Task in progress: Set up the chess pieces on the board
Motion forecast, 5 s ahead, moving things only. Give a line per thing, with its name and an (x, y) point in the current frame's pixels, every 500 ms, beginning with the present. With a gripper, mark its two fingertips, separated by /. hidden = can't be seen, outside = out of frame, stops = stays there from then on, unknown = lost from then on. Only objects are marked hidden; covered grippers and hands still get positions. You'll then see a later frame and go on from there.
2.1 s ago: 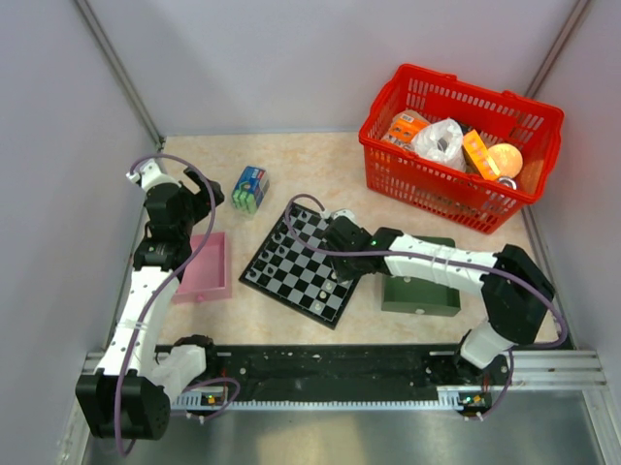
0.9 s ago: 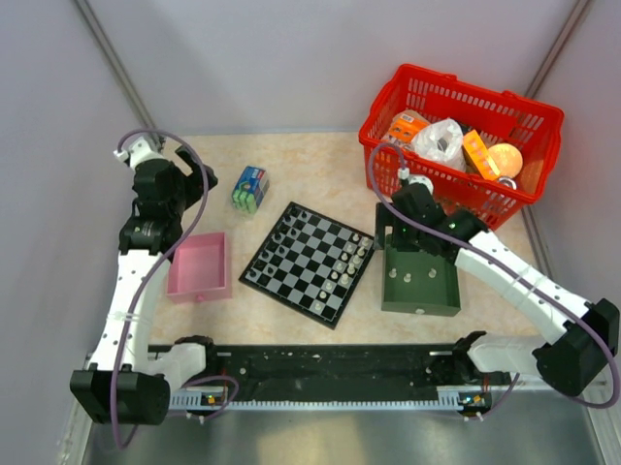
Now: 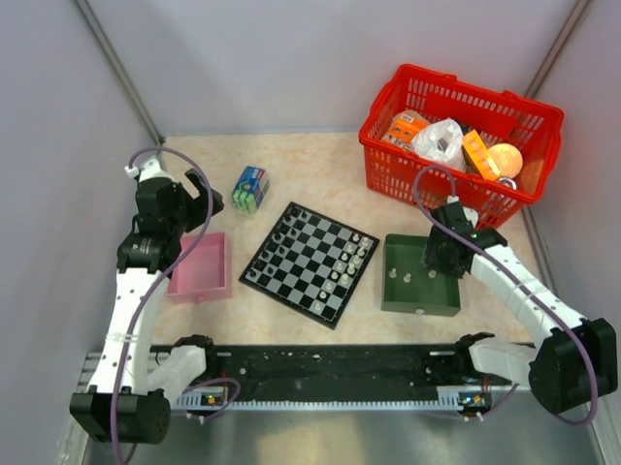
robot's right gripper: (427, 266)/(444, 271) (410, 262)/(425, 266) (391, 263)/(404, 263) (388, 267)/(396, 267) (390, 266)/(397, 266) (389, 264)/(395, 264) (391, 268)/(396, 268) (391, 269)/(396, 269) (392, 271)/(397, 271) (393, 271)/(395, 271) (397, 266)/(397, 266)

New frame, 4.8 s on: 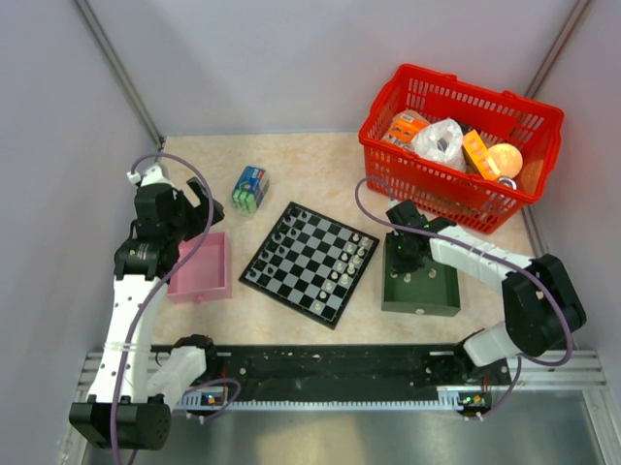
white chess piece: (393, 273) (389, 252) (345, 281) (343, 289) stops
robot's right gripper: (395, 271)/(396, 271) (391, 252)/(392, 252) (350, 282)/(351, 281) (344, 289)/(345, 289) (343, 288)/(344, 288) (341, 287)/(342, 287) (340, 288)/(341, 288) (339, 288)/(342, 287) (337, 289)/(346, 286) (348, 253)/(366, 249) (408, 250)/(429, 255)

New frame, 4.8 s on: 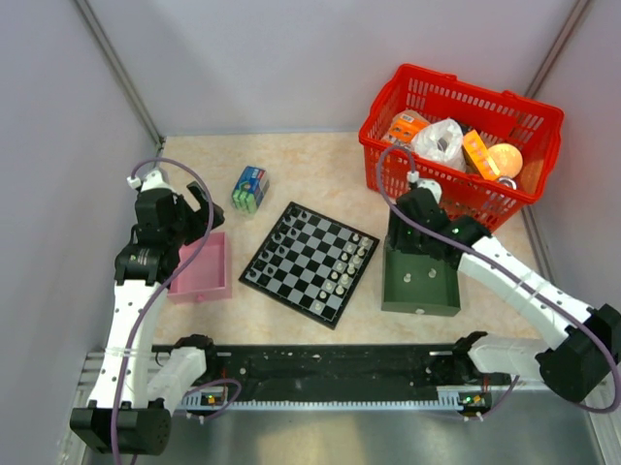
white chess piece: (432, 273) (432, 273) (432, 273) (432, 273) (432, 273) (432, 273) (432, 273) (420, 257) (373, 264) hidden hidden
robot's right gripper: (389, 241)/(411, 243) (431, 263)/(447, 269) (431, 267)/(443, 271) (429, 269)/(438, 272) (430, 271)/(436, 273) (431, 272)/(434, 273) (432, 272)/(432, 272) (427, 252)/(428, 253) (362, 272)/(363, 272) (339, 301)/(340, 301) (335, 300)/(335, 300)

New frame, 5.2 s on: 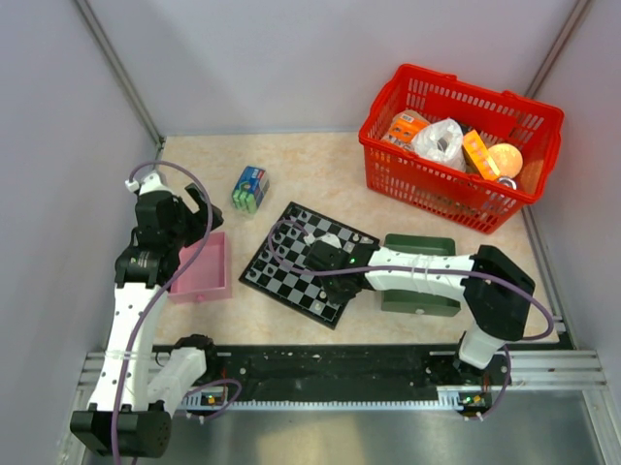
robot's right gripper: (335, 300)/(336, 300) (334, 299)/(334, 299) (334, 299)/(334, 299) (334, 299)/(335, 299) (333, 299)/(336, 298) (332, 296)/(340, 293) (334, 276)/(349, 271) (382, 246)/(407, 247) (398, 249)/(429, 253) (400, 259)/(423, 262) (393, 260)/(417, 262)

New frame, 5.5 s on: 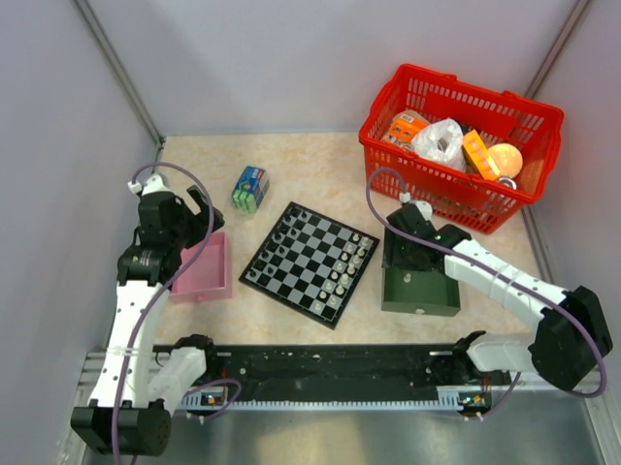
white chess piece: (408, 278) (408, 278) (408, 278) (408, 278) (408, 278) (408, 278) (405, 261) hidden hidden hidden hidden
robot's right gripper: (388, 262)/(411, 264) (396, 272)/(413, 274) (402, 272)/(413, 274) (403, 273)/(412, 274) (406, 275)/(412, 275) (408, 275)/(410, 275) (408, 261)/(410, 261) (360, 276)/(361, 276) (336, 310)/(337, 310) (329, 311)/(330, 310) (327, 310)/(328, 309)

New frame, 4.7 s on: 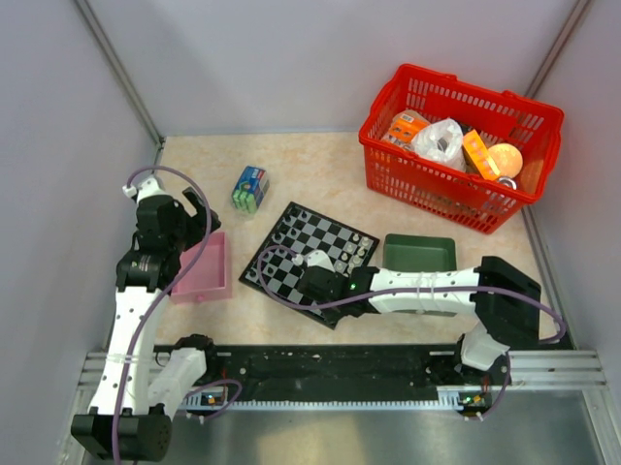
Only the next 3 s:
robot's left gripper: (184, 234)/(213, 214) (182, 234)/(212, 214) (182, 235)/(212, 216) (183, 237)/(213, 217) (185, 239)/(214, 218) (183, 246)/(210, 222) (180, 252)/(206, 227)
robot's right gripper: (329, 311)/(330, 310) (327, 310)/(329, 309) (327, 310)/(329, 309) (320, 312)/(333, 304) (338, 254)/(369, 246) (437, 233)/(468, 251) (449, 232)/(482, 248)

